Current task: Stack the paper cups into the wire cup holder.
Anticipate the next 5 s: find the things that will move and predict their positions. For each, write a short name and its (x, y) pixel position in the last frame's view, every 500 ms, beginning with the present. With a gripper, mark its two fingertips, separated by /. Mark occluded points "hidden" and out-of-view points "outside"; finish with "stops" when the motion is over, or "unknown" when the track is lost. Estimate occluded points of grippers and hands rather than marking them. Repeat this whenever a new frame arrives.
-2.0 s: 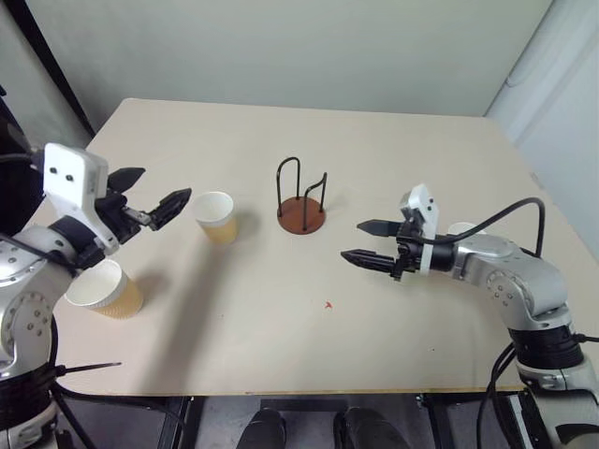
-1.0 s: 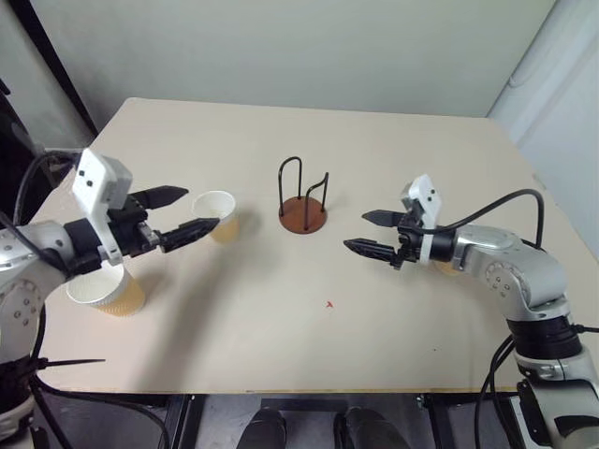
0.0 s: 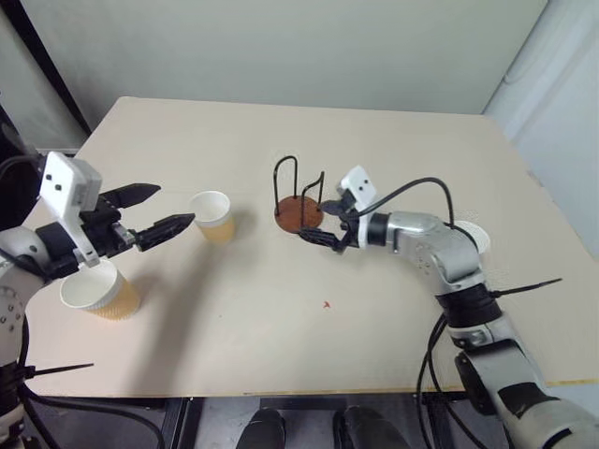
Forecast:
wire cup holder with round wooden base: (301, 202) (301, 202) (300, 200) (312, 208) (332, 241) (337, 251) (342, 261) (346, 268) stops
left gripper: (161, 187)/(195, 215) (153, 188)/(188, 215) (154, 191)/(190, 217) (174, 203)/(204, 231) (203, 213)/(228, 245) (219, 218)/(240, 253) (235, 223)/(251, 260) (245, 227)/(258, 265) (250, 227)/(263, 266) (252, 226)/(264, 265) (255, 225)/(266, 264)
right gripper: (317, 206)/(298, 233) (303, 200)/(282, 226) (302, 191)/(294, 199) (317, 202)/(314, 208) (341, 237)/(338, 242) (347, 250)/(345, 260) (354, 263)/(352, 277) (370, 264)/(363, 288) (420, 245)/(412, 272) (435, 244)/(427, 267) (449, 243)/(443, 262)

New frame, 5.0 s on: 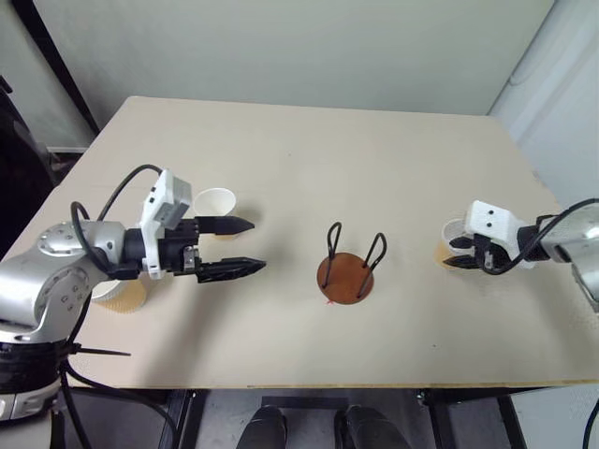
tan and white paper cup: (460, 244) (451, 224) (388, 181) (375, 217) (361, 232) (354, 255) stops
tan and white paper cup: (215, 216) (215, 216) (215, 216) (215, 216) (215, 216) (215, 216) (215, 216) (215, 216) (215, 216) (216, 213) (247, 183)
left gripper: (255, 225)/(266, 264) (252, 229)/(265, 266) (259, 219)/(270, 254) (259, 224)/(270, 259) (256, 223)/(269, 259) (228, 191)/(247, 229) (205, 193)/(220, 234) (202, 197)/(214, 238) (209, 206)/(218, 240) (217, 216)/(224, 228) (243, 186)/(253, 197)
right gripper: (449, 243)/(443, 262) (446, 226)/(440, 235) (382, 194)/(377, 205) (372, 230)/(369, 240) (359, 246)/(358, 255) (347, 199)/(348, 221) (343, 187)/(343, 211) (345, 190)/(346, 214) (346, 191)/(347, 215) (349, 191)/(350, 216) (362, 199)/(362, 223)

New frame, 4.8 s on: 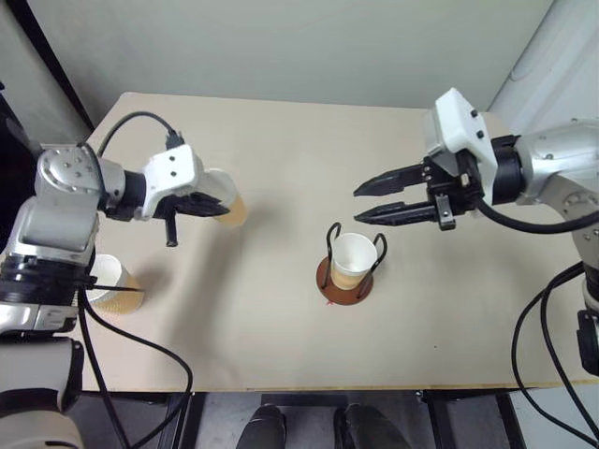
wire cup holder with round wooden base: (347, 268) (349, 268) (352, 268) (356, 268) (359, 267) (360, 267) (359, 266) (357, 265) (352, 264) (348, 263) (345, 262)
tan and white paper cup: (223, 196) (283, 162) (342, 157) (371, 186) (374, 216) (370, 228) (368, 239) (364, 250) (358, 249) (354, 248) (351, 247)
tan and white paper cup: (109, 284) (111, 282) hidden hidden hidden (124, 273) (125, 272) (123, 273) (116, 277) (112, 279) (109, 280)
left gripper: (222, 201)/(230, 210) (276, 162)/(286, 178) (331, 152)/(341, 172) (363, 179)/(370, 199) (369, 209)/(373, 228) (367, 224)/(369, 240) (376, 221)/(368, 248) (373, 193)/(355, 239) (270, 184)/(261, 237) (180, 236)/(172, 285) (108, 268)/(100, 316)
right gripper: (354, 194)/(354, 218) (375, 207)/(375, 231) (392, 209)/(390, 233) (403, 204)/(400, 228) (419, 194)/(415, 218) (428, 188)/(423, 212) (427, 187)/(421, 211) (420, 184)/(414, 208) (392, 187)/(389, 210) (373, 195)/(373, 218) (359, 198)/(362, 221)

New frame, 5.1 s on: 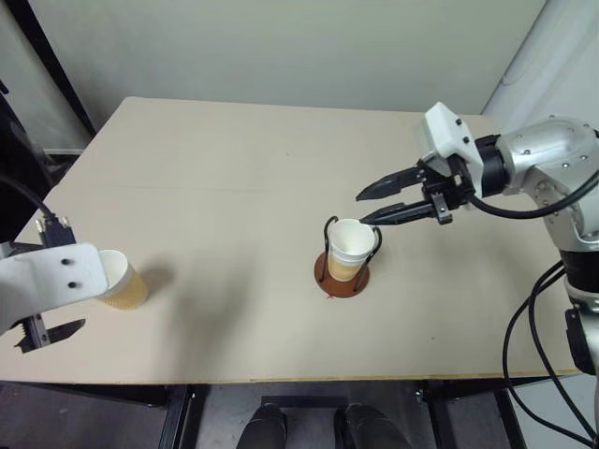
wire cup holder with round wooden base: (345, 262) (345, 262) (345, 262) (345, 262) (345, 262) (345, 262) (349, 263) (352, 263) (356, 262) (360, 260) (360, 259)
tan and white paper cup: (350, 254) (350, 254) (350, 254) (350, 254) (350, 254) (350, 254) (354, 255) (357, 255) (361, 254) (365, 252) (366, 252)
tan and white paper cup: (351, 247) (351, 247) (351, 247) (351, 247) (351, 247) (351, 247) (355, 248) (359, 249) (363, 248) (368, 245) (369, 245)
tan and white paper cup: (109, 280) (109, 280) (109, 280) (112, 279) (151, 219) (262, 152) (335, 167) (361, 191) (366, 209) (371, 218) (371, 233)
left gripper: (94, 273)/(85, 321) (110, 267)/(105, 312) (122, 274)/(123, 321) (134, 283)/(138, 303) (157, 226)/(165, 238) (256, 149)/(268, 166) (329, 160)/(337, 178) (357, 185)/(362, 202) (364, 202)/(368, 219) (371, 211)/(372, 227) (379, 207)/(375, 222)
right gripper: (356, 198)/(359, 221) (351, 201)/(355, 224) (355, 201)/(358, 224) (359, 198)/(363, 221) (366, 197)/(369, 220) (371, 208)/(375, 231) (405, 211)/(402, 232) (422, 201)/(413, 242) (425, 199)/(414, 246) stops

